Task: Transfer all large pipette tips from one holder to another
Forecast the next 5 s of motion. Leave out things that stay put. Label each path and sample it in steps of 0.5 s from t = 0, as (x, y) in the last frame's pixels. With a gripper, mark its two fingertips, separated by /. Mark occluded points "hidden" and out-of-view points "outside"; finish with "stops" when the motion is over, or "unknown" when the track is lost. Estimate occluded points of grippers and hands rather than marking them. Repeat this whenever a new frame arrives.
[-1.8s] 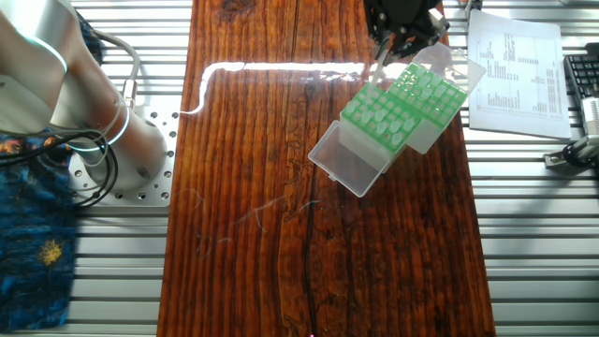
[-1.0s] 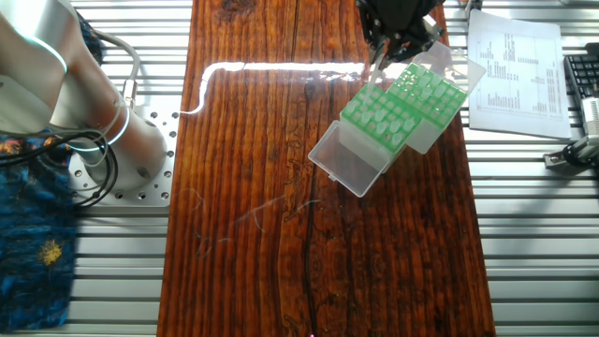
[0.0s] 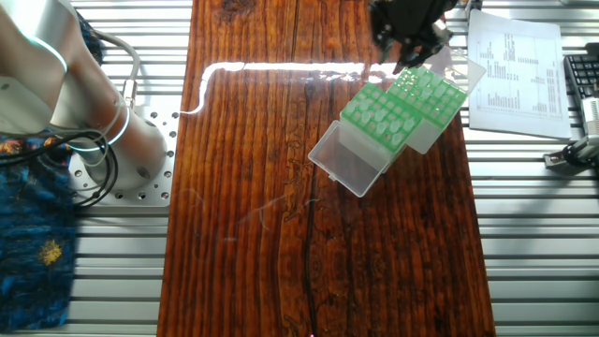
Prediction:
large clear pipette tip: (416, 110) (416, 110) (416, 110) (416, 110) (416, 110) (416, 110) (416, 110) (416, 109) (419, 103) (422, 96) (431, 85)
gripper: (387, 62)/(396, 68) (410, 72)/(419, 79) (416, 81)/(425, 88) (417, 90)/(426, 95) (418, 92)/(427, 98) (418, 94)/(427, 100) (419, 92)/(428, 98) (421, 92)/(430, 98) (425, 93)/(429, 95) (426, 86)/(430, 88) (435, 78)/(439, 80)

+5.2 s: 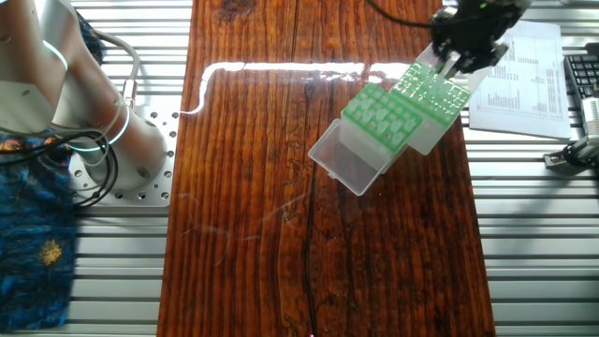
large clear pipette tip: (437, 81) (453, 66) (462, 56) (456, 44) (433, 41) (420, 46) (407, 51) (396, 54) (392, 55) (386, 55) (382, 56)
gripper: (445, 68)/(450, 71) (460, 56)/(464, 59) (464, 40)/(469, 43) (452, 30)/(458, 33) (417, 39)/(422, 42) (415, 37)/(420, 40) (398, 43)/(402, 46) (396, 39)/(400, 42) (394, 40)/(398, 43) (385, 41)/(389, 44) (382, 42)/(387, 45)

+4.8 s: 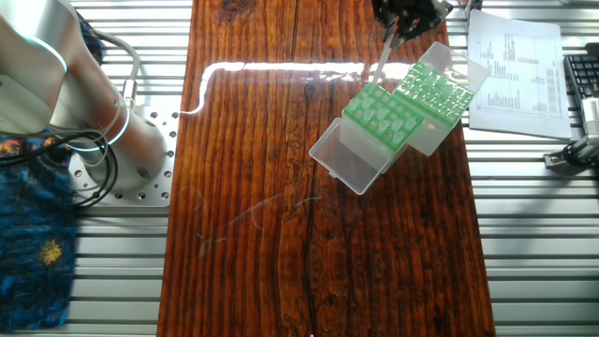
large clear pipette tip: (385, 54) (378, 58) (376, 58) (360, 111) stops
gripper: (386, 41)/(390, 43) (379, 43)/(383, 46) (378, 42)/(382, 45) (376, 41)/(386, 47) (384, 49)/(394, 55) (405, 63)/(415, 69) (412, 63)/(420, 70) (424, 71)/(432, 78) (426, 74)/(434, 81) (425, 78)/(432, 84) (423, 79)/(431, 86)

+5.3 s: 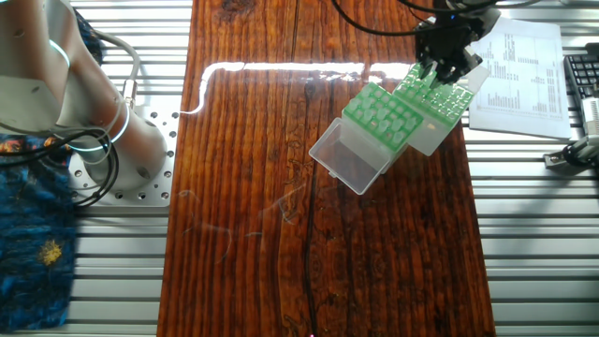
large clear pipette tip: (417, 97) (418, 95) (419, 92) (419, 89) (425, 81) (435, 69) (448, 53) (448, 47) (430, 54) (412, 61) (404, 65)
gripper: (423, 80)/(431, 86) (423, 80)/(431, 86) (426, 81)/(429, 84) (426, 76)/(430, 79) (431, 68)/(435, 71) (447, 57)/(451, 60) (457, 43)/(461, 46) (455, 29)/(459, 32) (441, 34)/(446, 37) (414, 43)/(419, 46) (404, 49)/(408, 52)

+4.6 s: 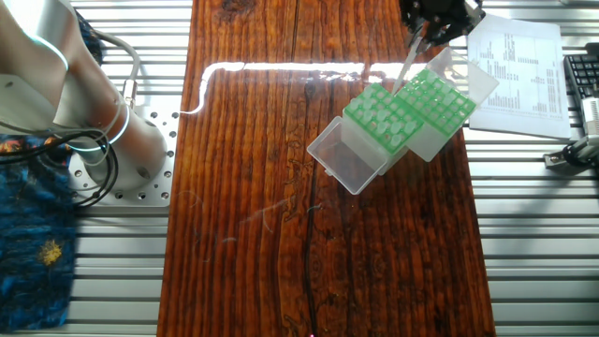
large clear pipette tip: (408, 63) (403, 66) (399, 69) (398, 72) (398, 75) (380, 119) stops
gripper: (409, 46)/(414, 49) (403, 50)/(407, 53) (402, 53)/(406, 56) (401, 57)/(405, 60) (401, 59)/(406, 62) (400, 56)/(410, 63) (427, 57)/(436, 64) (437, 60)/(445, 67) (440, 62)/(448, 68) (437, 67)/(446, 74) (427, 71)/(438, 80)

